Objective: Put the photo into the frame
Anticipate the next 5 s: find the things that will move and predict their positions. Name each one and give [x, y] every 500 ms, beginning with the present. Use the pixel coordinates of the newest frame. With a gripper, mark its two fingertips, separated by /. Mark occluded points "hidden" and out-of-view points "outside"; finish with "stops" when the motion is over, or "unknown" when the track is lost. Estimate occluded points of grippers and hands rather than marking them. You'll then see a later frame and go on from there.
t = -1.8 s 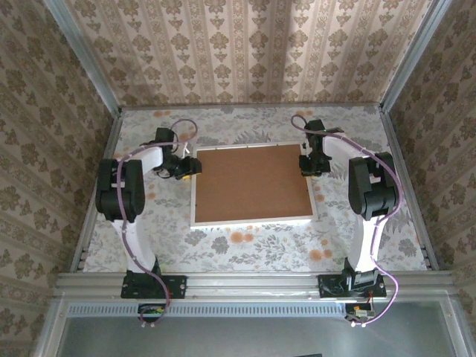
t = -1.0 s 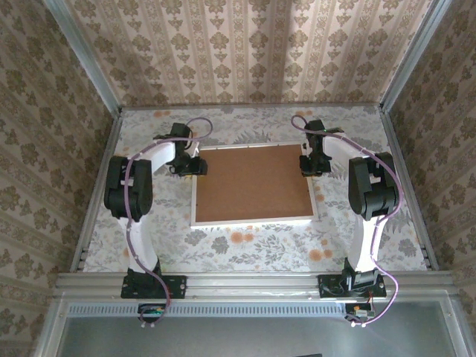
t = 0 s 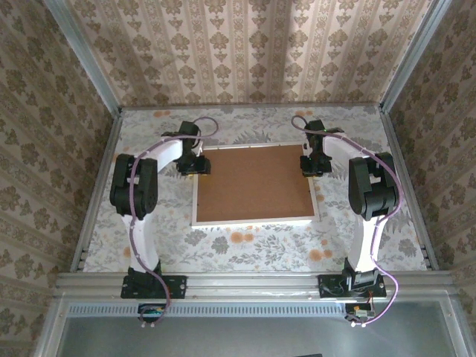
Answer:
robot's left gripper: [196, 175]/[208, 174] [196, 175]/[208, 173] [195, 175]/[207, 171] [191, 178]/[200, 173] [191, 178]/[195, 174] [192, 178]/[196, 175] [192, 179]/[197, 175] [193, 177]/[197, 174] [195, 174]/[200, 171] stops

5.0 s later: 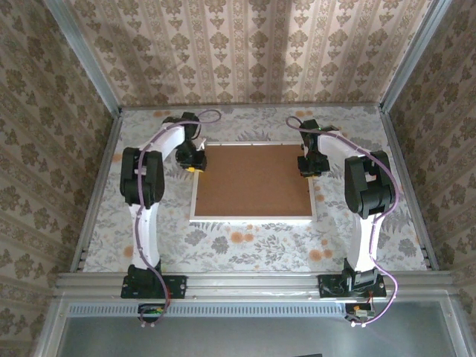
robot's left gripper: [196, 172]/[203, 172] [196, 172]/[203, 174] [194, 176]/[206, 177] [195, 185]/[206, 182] [185, 179]/[192, 174] [189, 170]/[196, 165] stops
robot's right gripper: [307, 177]/[309, 176] [307, 177]/[309, 176] [307, 176]/[309, 176] [303, 168]/[315, 167] [247, 156]/[256, 155] [204, 171]/[209, 172] [199, 178]/[202, 178] [197, 177]/[201, 177] [199, 178]/[200, 178] [201, 178]/[201, 178] [204, 180]/[204, 180]

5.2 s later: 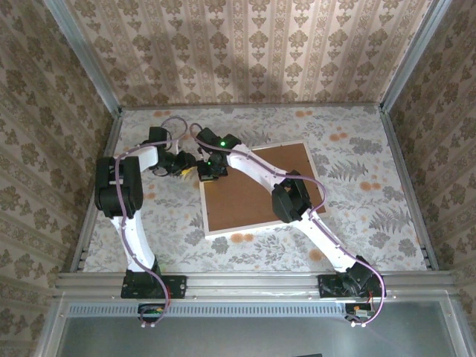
robot's left gripper: [191, 169]/[197, 166] [193, 169]/[198, 166] [195, 179]/[200, 176] [197, 181]/[203, 178] [200, 180]/[206, 176] [199, 173]/[207, 168] [200, 172]/[209, 167] [200, 172]/[209, 166] [200, 171]/[208, 166] [194, 148]/[208, 145] [198, 159]/[211, 157]
robot's right gripper: [205, 180]/[206, 180] [208, 179]/[208, 179] [209, 178]/[209, 178] [211, 171]/[213, 172] [256, 152]/[260, 154] [306, 158]/[321, 160] [317, 169]/[326, 170] [314, 169]/[321, 169] [316, 169]/[320, 169] [305, 152]/[308, 151] [295, 140]/[313, 141]

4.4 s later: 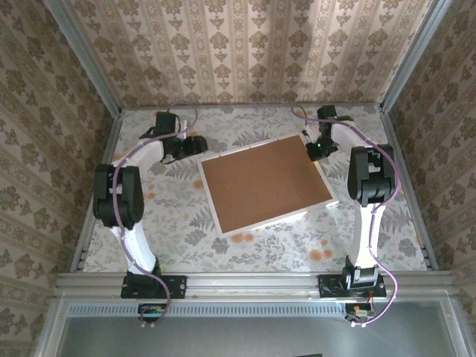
white picture frame with brown backing: [265, 182] [262, 181] [259, 180] [257, 181] [259, 186] [261, 187] [261, 187] [260, 188] [257, 195] [253, 202] [252, 204]
robot's left gripper: [192, 153]/[206, 148] [197, 158]/[211, 156] [200, 162]/[211, 160] [201, 173]/[211, 170] [205, 205]/[213, 201] [202, 198]/[212, 194] [210, 174]/[221, 173] [213, 177]/[224, 177] [218, 175]/[224, 176] [208, 192]/[210, 193] [207, 195]/[208, 195]
robot's right gripper: [312, 158]/[314, 157] [291, 132]/[306, 130] [306, 183]/[327, 190] [297, 183]/[315, 193] [294, 161]/[309, 167] [310, 157]/[323, 162] [307, 158]/[314, 161] [307, 157]/[312, 160] [307, 158]/[312, 161] [308, 164]/[314, 167] [299, 169]/[304, 172]

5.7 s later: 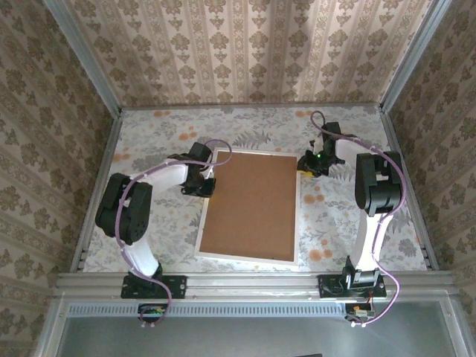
robot's right gripper: [297, 171]/[303, 173] [296, 170]/[301, 173] [293, 170]/[300, 171] [292, 170]/[299, 169] [303, 178]/[311, 180] [294, 206]/[300, 207] [295, 204]/[300, 206] [295, 204]/[301, 206] [293, 204]/[300, 206] [290, 205]/[298, 206] [292, 201]/[300, 202]

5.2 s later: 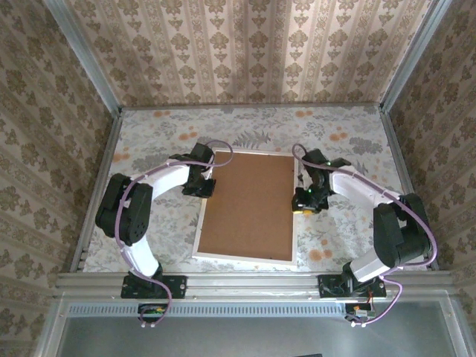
robot's left gripper: [205, 195]/[206, 195] [205, 195]/[206, 195] [205, 195]/[206, 195] [205, 195]/[206, 195] [205, 195]/[206, 195] [204, 195]/[206, 195] [197, 193]/[208, 195] [197, 171]/[205, 170] [201, 170]/[208, 169] stops
robot's right gripper: [295, 211]/[303, 212] [293, 230]/[300, 231] [292, 231]/[299, 232] [290, 232]/[296, 233] [294, 211]/[303, 213] [291, 207]/[297, 208] [291, 207]/[296, 208] [290, 207]/[296, 208] [285, 203]/[297, 207] [289, 194]/[296, 196] [291, 194]/[295, 195]

